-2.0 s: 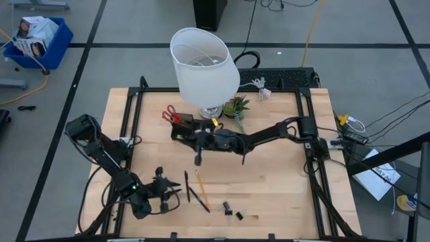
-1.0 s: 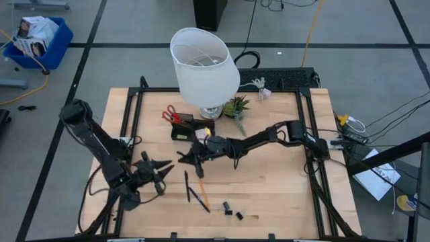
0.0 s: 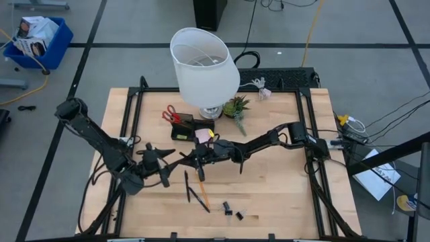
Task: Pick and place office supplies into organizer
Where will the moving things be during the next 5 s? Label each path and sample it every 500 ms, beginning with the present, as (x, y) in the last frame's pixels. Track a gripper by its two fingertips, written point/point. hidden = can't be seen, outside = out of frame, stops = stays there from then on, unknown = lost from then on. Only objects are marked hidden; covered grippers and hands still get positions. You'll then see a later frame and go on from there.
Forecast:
black pen: (185, 157) (185, 157) (184, 156) (185, 153) (185, 144) (183, 130) (181, 122) stops
robot's left gripper: (176, 150)/(181, 159) (184, 148)/(188, 156) (187, 152)/(188, 155) (184, 147)/(185, 149) (182, 139)/(184, 141) (175, 116)/(177, 118) (180, 108)/(183, 110) (187, 126)/(189, 129) (176, 157)/(177, 161) (173, 165)/(173, 169) (173, 164)/(173, 168)
robot's right gripper: (178, 161)/(178, 161) (178, 161)/(178, 161) (178, 161)/(178, 161) (180, 160)/(181, 152) (191, 166)/(193, 157) (191, 171)/(192, 162) (190, 170)/(191, 161) (192, 177)/(192, 168) (219, 169)/(219, 159) (229, 165)/(230, 156) (217, 173)/(217, 165)

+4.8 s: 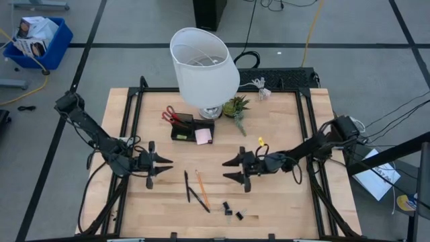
orange pencil: (202, 189) (202, 189) (202, 189) (202, 189) (205, 187) (207, 187) (207, 187) (207, 187) hidden hidden (205, 176)
black binder clip: (225, 206) (225, 206) (225, 206) (225, 206) (225, 206) (225, 206) (225, 206) (227, 205) (240, 204) (245, 204) (245, 204)
robot's right gripper: (223, 173)/(222, 164) (201, 176)/(204, 168) (197, 176)/(201, 168) (196, 179)/(200, 171) (198, 178)/(203, 170) (209, 174)/(214, 166) (214, 177)/(219, 171) (214, 179)/(219, 173) (216, 177)/(217, 176) (208, 174)/(209, 173) (202, 171)/(202, 171)

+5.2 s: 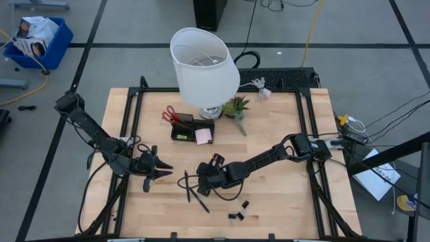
orange pencil: (205, 176) (191, 163) (180, 129) (173, 111) (171, 117) (171, 127) (172, 124) (174, 121) (176, 119) stops
table lamp with white shade: (205, 71) (205, 71) (205, 69) (208, 59) (206, 63) (204, 70) stops
robot's left gripper: (173, 169)/(172, 173) (173, 171)/(172, 175) (169, 183)/(167, 187) (170, 182)/(168, 186) (170, 181)/(168, 185) stops
robot's right gripper: (200, 171)/(201, 171) (187, 160)/(187, 159) (172, 124)/(173, 124) (170, 106)/(171, 105) (168, 113)/(168, 113) (167, 123)/(167, 123) (168, 124)/(168, 123) (170, 117)/(170, 116) stops

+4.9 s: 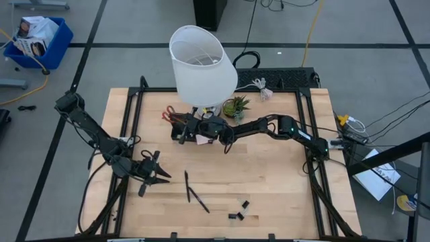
robot's right gripper: (170, 114)/(170, 113) (170, 113)/(170, 113) (171, 110)/(172, 109) (170, 113)/(173, 107) (163, 154)/(165, 146) (172, 178)/(174, 172) (189, 182)/(194, 176) (203, 215)/(207, 208) (204, 211)/(207, 205) (206, 208)/(208, 202) (206, 211)/(208, 206)

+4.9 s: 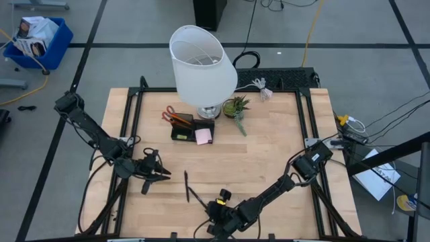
black pen: (199, 200) (200, 195) (202, 190) (194, 185) (184, 182) (180, 182) (179, 181) (178, 180) (178, 179) (179, 178) (180, 175)
black pen: (187, 186) (179, 188) (171, 190) stops
robot's left gripper: (171, 174)/(170, 178) (171, 174)/(170, 178) (173, 169)/(173, 173) (174, 167)/(174, 171) (176, 173)/(176, 175) (174, 178)/(173, 179) (173, 180)/(173, 184) (174, 185)/(174, 187) (175, 186)/(175, 187) (175, 187)/(175, 187) (178, 183)/(178, 184)
robot's right gripper: (205, 211)/(207, 205) (211, 207)/(213, 202) (216, 196)/(217, 194) (208, 179)/(208, 178) (196, 177)/(195, 175) (193, 176)/(193, 175) (191, 177)/(191, 176) (190, 175)/(190, 174) (191, 175)/(190, 174) (194, 171)/(194, 165) (195, 172)/(198, 164)

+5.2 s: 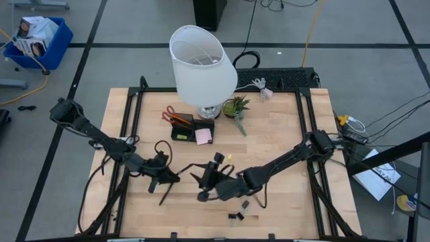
black pen: (180, 172) (179, 169) (179, 166) (179, 166) (181, 171) (187, 176) (190, 174) (191, 173) (191, 173) (194, 170) (195, 168)
robot's right gripper: (191, 172)/(194, 165) (204, 168)/(205, 161) (188, 168)/(188, 161) (186, 159)/(187, 152) (186, 158)/(186, 157) (188, 163)/(188, 163) (197, 175)/(198, 171) (186, 175)/(190, 165) (188, 169)/(191, 162) (189, 171)/(193, 164) (191, 165)/(192, 164)

